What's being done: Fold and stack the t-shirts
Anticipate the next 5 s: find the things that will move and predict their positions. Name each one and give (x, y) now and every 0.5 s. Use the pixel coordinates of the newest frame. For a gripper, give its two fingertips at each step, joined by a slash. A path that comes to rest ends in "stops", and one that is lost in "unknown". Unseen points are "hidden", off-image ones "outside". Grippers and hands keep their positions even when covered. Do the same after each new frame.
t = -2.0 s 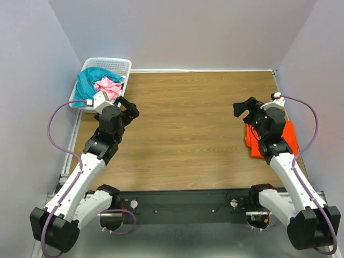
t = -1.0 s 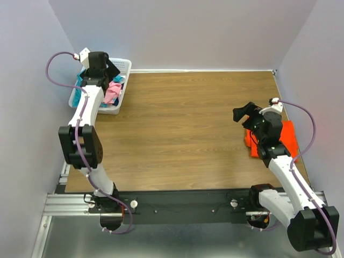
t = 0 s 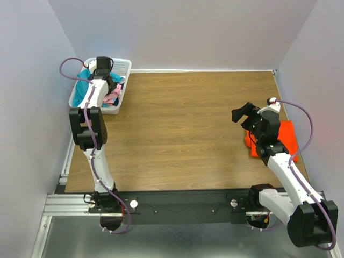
pink t-shirt: (108, 91) (109, 89) (106, 73) (99, 49) (145, 88) (177, 116) (179, 121) (180, 124) (179, 123) (176, 120) (168, 116)
teal t-shirt: (92, 85) (93, 87) (97, 90) stops
robot's left gripper: (107, 92)/(109, 90) (106, 79)/(106, 79) (94, 45)/(94, 45) (91, 15)/(91, 15) (144, 30)/(144, 30) (167, 99)/(183, 99) (149, 141)/(165, 139) (158, 149)/(172, 146) (170, 141)/(170, 141) (166, 123)/(166, 123) (145, 81)/(145, 81)
robot's right gripper: (234, 110)/(248, 117) (234, 110)/(248, 117) (234, 110)/(248, 116) (235, 109)/(249, 116) (237, 108)/(252, 114) (235, 112)/(250, 118) (217, 115)/(231, 119) (186, 96)/(201, 97) (180, 93)/(185, 93) (206, 89)/(206, 89) (242, 72)/(242, 72)

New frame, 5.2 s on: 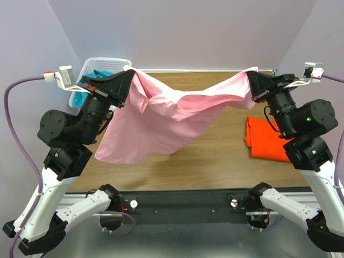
pink t-shirt: (164, 114) (171, 97) (179, 76) (185, 96) (187, 114) (187, 114) (188, 114) (190, 117) (193, 123) (191, 124) (188, 123)
robot's left gripper: (133, 68)/(133, 68) (142, 41)/(142, 41) (135, 17)/(135, 17) (138, 131)/(152, 125) (137, 116)/(152, 110) (149, 95)/(163, 90) (152, 102)/(165, 98) (153, 113)/(166, 109) (173, 140)/(187, 136) (167, 142)/(183, 138) (150, 117)/(166, 111)
robot's right gripper: (248, 69)/(248, 69) (237, 59)/(237, 59) (244, 38)/(244, 38) (226, 116)/(243, 119) (224, 121)/(242, 125) (219, 127)/(236, 131) (217, 133)/(233, 139) (219, 124)/(235, 129) (218, 105)/(233, 109) (215, 96)/(230, 97) (215, 89)/(230, 91)

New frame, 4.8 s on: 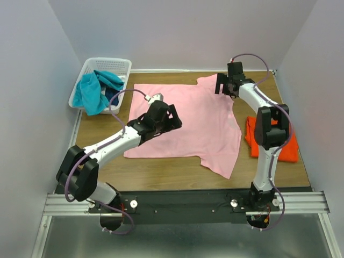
robot's left gripper: (165, 127)/(180, 123) (146, 105)/(161, 100) (145, 112)/(159, 107) (144, 114)/(158, 109) (141, 117)/(156, 112) (144, 115)/(158, 111) (141, 109)/(156, 105) (125, 153)/(139, 143) (129, 157)/(136, 150) (128, 154)/(132, 150) (129, 151)/(129, 151)
robot's right gripper: (217, 92)/(233, 94) (212, 96)/(227, 99) (217, 99)/(231, 103) (220, 102)/(234, 106) (218, 114)/(233, 117) (220, 109)/(235, 112) (222, 100)/(238, 103) (230, 107)/(246, 114) (230, 109)/(246, 115) (229, 114)/(245, 120) (229, 119)/(245, 126)

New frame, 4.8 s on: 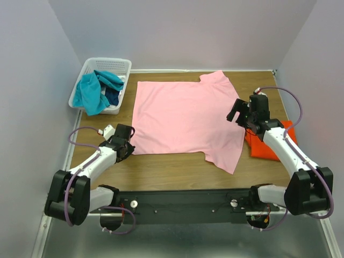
pink t-shirt: (191, 119) (191, 119) (191, 119) (191, 119) (190, 119) (189, 118) (188, 113) (188, 109) stops
robot's left gripper: (129, 151)/(130, 151) (129, 149)/(129, 149) (129, 149)/(129, 149) (129, 149)/(129, 149) (127, 149)/(127, 149) (127, 148)/(127, 148) (128, 136)/(128, 136) (130, 126)/(130, 126) (130, 122)/(130, 122) (129, 119)/(129, 119) (130, 117)/(130, 117)
robot's right gripper: (228, 116)/(244, 123) (217, 132)/(234, 135) (218, 168)/(236, 171) (219, 170)/(233, 174) (224, 169)/(230, 171) (225, 168)/(225, 168) (224, 143)/(224, 143) (231, 123)/(231, 123) (229, 116)/(229, 116) (227, 112)/(227, 112) (223, 109)/(223, 109)

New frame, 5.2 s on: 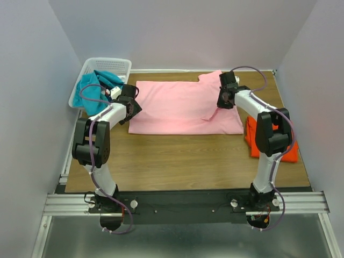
pink t-shirt: (188, 106) (188, 106) (188, 106) (187, 106) (187, 105) (188, 106) (190, 117) (191, 128) (190, 133) stops
robot's left gripper: (123, 120)/(135, 112) (127, 112)/(141, 103) (134, 120)/(148, 112) (133, 121)/(148, 113) (142, 113)/(156, 107) (143, 123)/(158, 117) (145, 136)/(159, 129) (145, 149)/(159, 141) (143, 154)/(156, 144) (140, 157)/(154, 147) (128, 117)/(142, 107)
robot's right gripper: (220, 107)/(222, 107) (210, 109)/(225, 113) (192, 114)/(206, 116) (189, 107)/(203, 110) (207, 107)/(223, 110) (211, 121)/(227, 123) (213, 133)/(230, 135) (214, 145)/(230, 149) (214, 149)/(230, 153) (215, 146)/(231, 151) (212, 124)/(229, 128)

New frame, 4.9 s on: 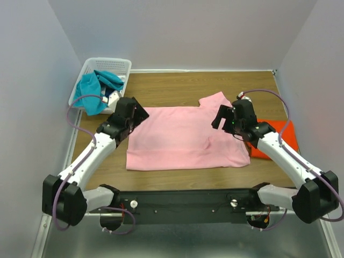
robot's left gripper: (131, 123)/(146, 113) (127, 108)/(141, 99) (129, 111)/(141, 105) (132, 110)/(139, 106) (135, 110)/(136, 109) (136, 111)/(136, 111) (137, 111)/(137, 111) (137, 111)/(137, 111) (137, 110)/(137, 110) (138, 109)/(138, 109) (135, 117)/(135, 117)
robot's right gripper: (213, 123)/(229, 128) (212, 124)/(229, 128) (212, 126)/(229, 129) (212, 126)/(229, 129) (212, 124)/(229, 127) (215, 89)/(231, 94) (211, 86)/(226, 88) (213, 91)/(224, 92) (220, 93)/(220, 93) (228, 89)/(228, 89) (234, 107)/(234, 107)

